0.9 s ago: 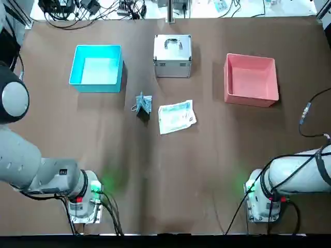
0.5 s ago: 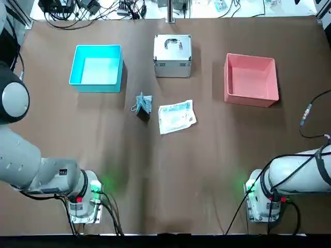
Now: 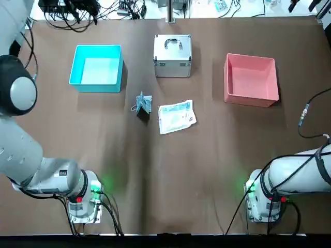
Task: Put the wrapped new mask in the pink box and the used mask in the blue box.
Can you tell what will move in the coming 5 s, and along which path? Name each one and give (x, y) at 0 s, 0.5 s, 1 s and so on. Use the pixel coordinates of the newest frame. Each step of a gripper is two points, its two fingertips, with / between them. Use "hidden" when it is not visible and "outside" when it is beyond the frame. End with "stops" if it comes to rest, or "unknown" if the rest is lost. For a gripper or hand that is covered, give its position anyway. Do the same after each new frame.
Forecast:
crumpled blue used mask: (143, 103) (143, 103) (143, 103) (143, 103) (143, 104) (141, 96) (126, 68) (110, 56) (103, 63) (104, 72) (105, 75)
new mask in white wrapper: (177, 117) (177, 117) (177, 117) (177, 117) (177, 117) (177, 117) (177, 117) (175, 117) (176, 113) (193, 106) (222, 82)
left gripper: (79, 22)/(96, 24) (104, 49)/(119, 50) (126, 79)/(140, 79) (138, 100)/(151, 100) (140, 103)/(145, 103) (138, 94)/(141, 95) (121, 65)/(124, 65) (104, 54)/(106, 54) (98, 61)/(101, 61) (97, 69)/(101, 69) (87, 57)/(98, 57)
right gripper: (290, 12)/(310, 11) (262, 26)/(278, 27) (242, 39)/(257, 42) (218, 63)/(230, 70) (198, 86)/(209, 94) (188, 102)/(198, 110) (183, 110)/(195, 116) (184, 115)/(189, 117) (187, 112)/(189, 113) (205, 100)/(207, 100) (235, 75)/(236, 75)

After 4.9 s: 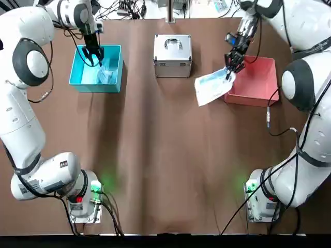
new mask in white wrapper: (214, 86) (245, 70) (249, 73) (252, 77) (253, 81) (248, 84) stops
left gripper: (93, 66)/(101, 66) (73, 33)/(90, 34) outside outside outside outside outside outside outside outside outside
right gripper: (227, 79)/(228, 79) (257, 64)/(259, 65) (261, 68)/(263, 69) (263, 73)/(265, 74) (264, 77)/(266, 78) (260, 75)/(267, 77) (262, 55)/(274, 59) (268, 32)/(282, 37) (275, 25)/(291, 27) (285, 14)/(303, 14) (289, 6)/(308, 6)

